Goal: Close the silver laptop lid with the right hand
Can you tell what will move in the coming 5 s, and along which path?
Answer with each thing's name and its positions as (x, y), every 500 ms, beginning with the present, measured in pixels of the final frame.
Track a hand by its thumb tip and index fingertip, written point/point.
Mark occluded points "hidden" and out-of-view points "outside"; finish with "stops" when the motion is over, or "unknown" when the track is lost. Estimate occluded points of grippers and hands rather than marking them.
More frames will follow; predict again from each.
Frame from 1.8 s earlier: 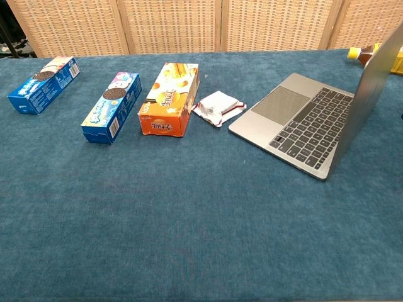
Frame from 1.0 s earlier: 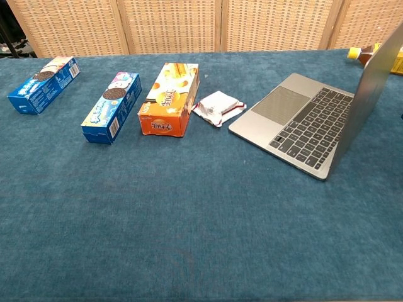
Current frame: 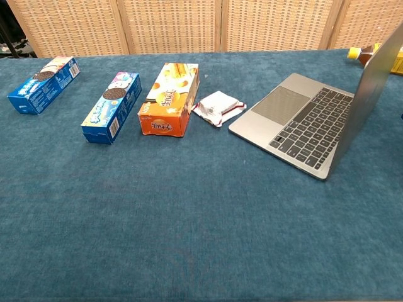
silver laptop: (321, 116) (321, 116) (321, 116) (321, 116) (321, 115) (321, 112) (322, 110) (321, 108) (320, 107) (316, 106) (314, 106)
right robot hand: outside outside outside outside (402, 115)/(379, 54) (397, 130)/(362, 68) (382, 124)/(351, 73) (367, 124)/(337, 76) (351, 126)/(319, 76) (331, 135)/(293, 78) (321, 130)/(285, 78)

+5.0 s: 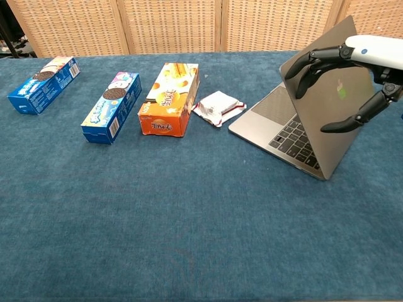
silver laptop: (314, 106) (311, 106) (308, 107) (306, 109) (305, 112) (304, 116) (304, 120) stops
right robot hand: (321, 130)/(285, 78) (308, 131)/(274, 82) (296, 134)/(263, 86) (282, 140)/(251, 94) (273, 149)/(243, 105) (270, 159)/(241, 117) (268, 167)/(239, 126) (268, 171)/(239, 129) (271, 162)/(242, 121) (295, 120)/(267, 76) (343, 86)/(328, 41)

